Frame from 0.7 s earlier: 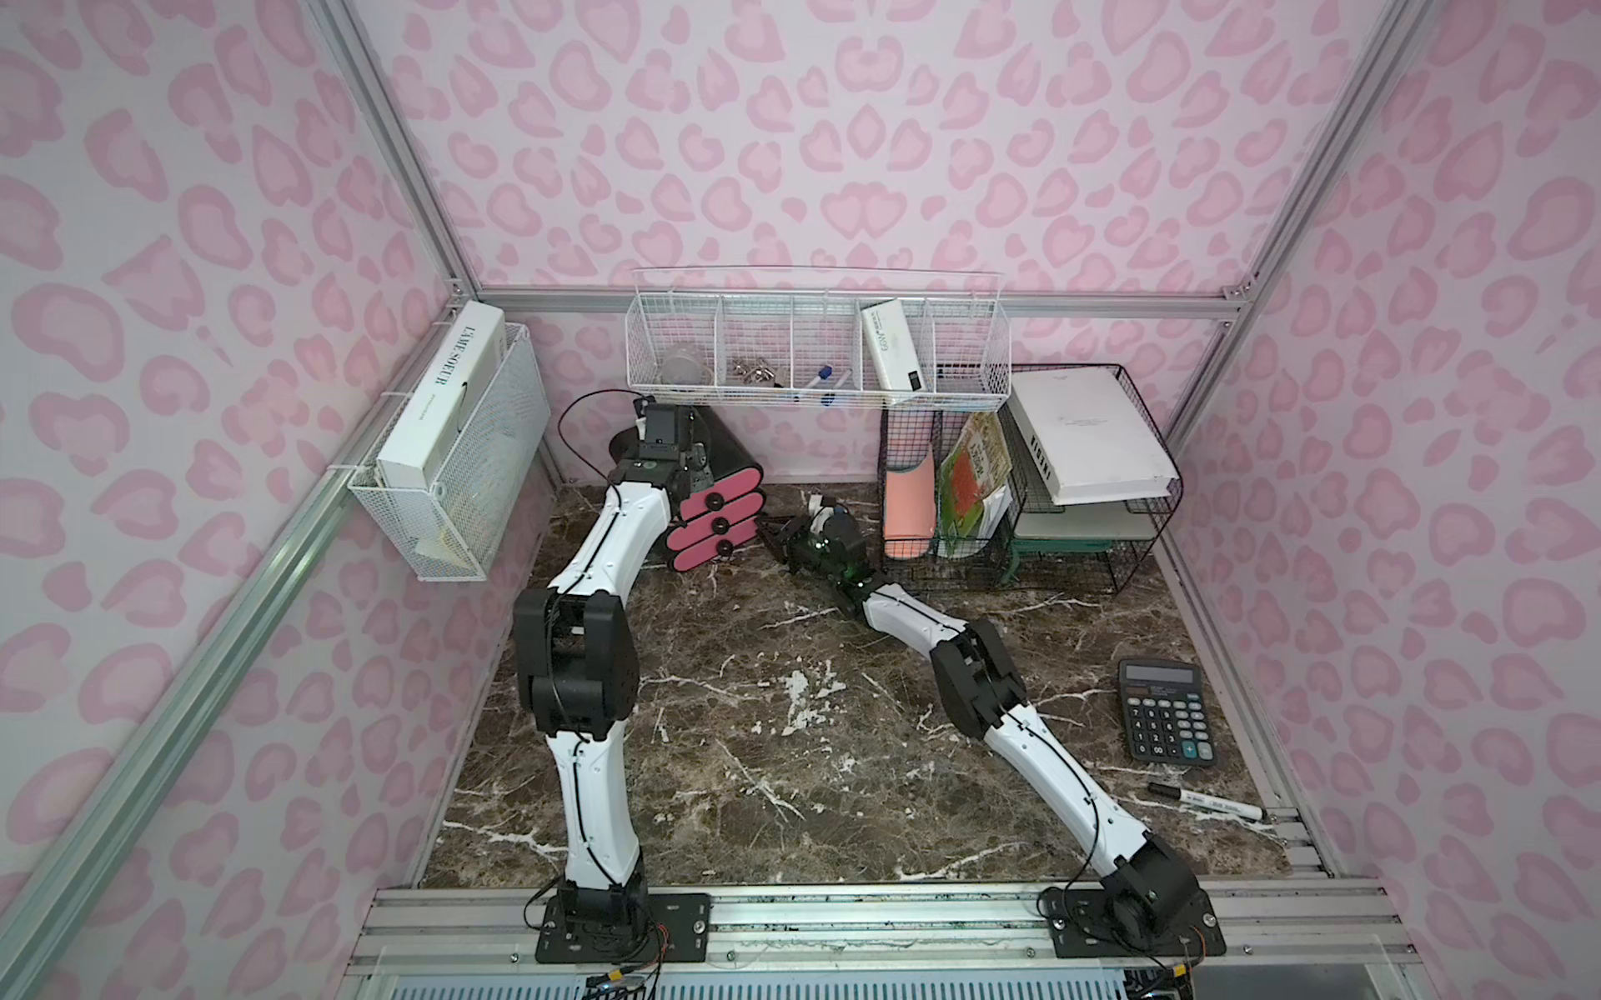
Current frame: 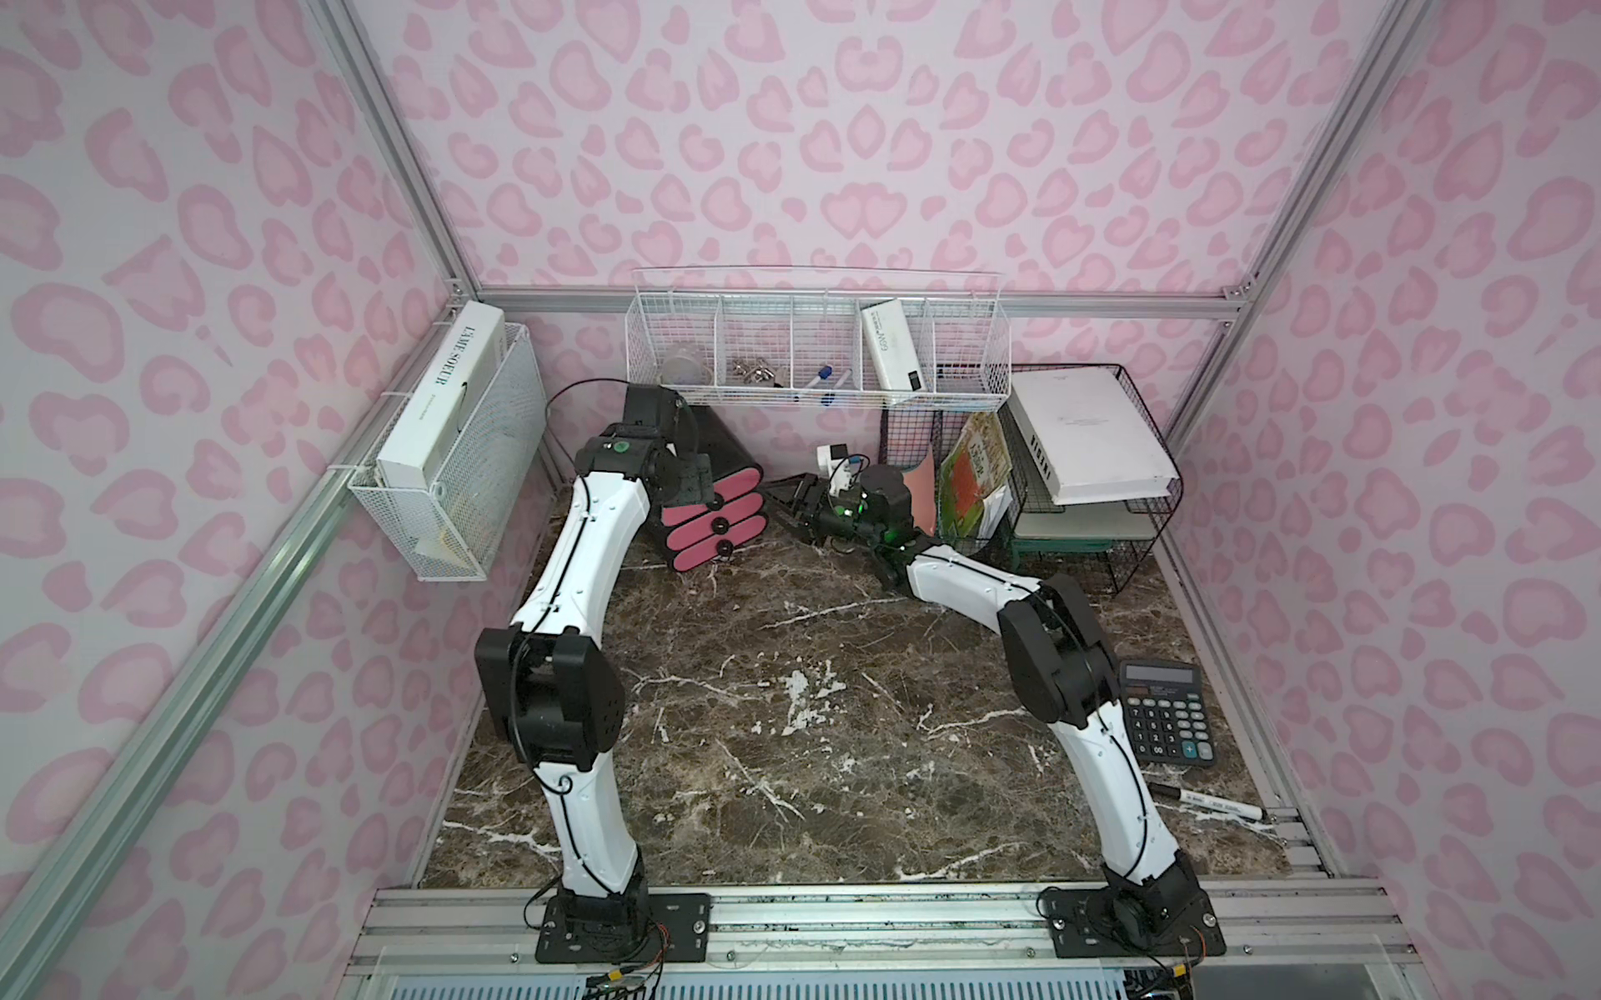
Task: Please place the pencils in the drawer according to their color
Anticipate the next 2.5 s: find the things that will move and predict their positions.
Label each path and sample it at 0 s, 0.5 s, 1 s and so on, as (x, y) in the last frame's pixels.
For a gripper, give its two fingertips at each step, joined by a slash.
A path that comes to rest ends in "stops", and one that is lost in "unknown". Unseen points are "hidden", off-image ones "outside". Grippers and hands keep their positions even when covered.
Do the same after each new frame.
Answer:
left gripper: (703, 487)/(698, 465) (710, 525)/(708, 495) (705, 607)/(705, 577) (703, 625)/(703, 597) (700, 642)/(702, 616) (698, 652)/(700, 627)
right gripper: (768, 512)/(771, 487) (910, 520)/(910, 485) (1091, 575)/(1096, 547) (1083, 607)/(1086, 580) (1075, 638)/(1076, 613) (1071, 657)/(1071, 632)

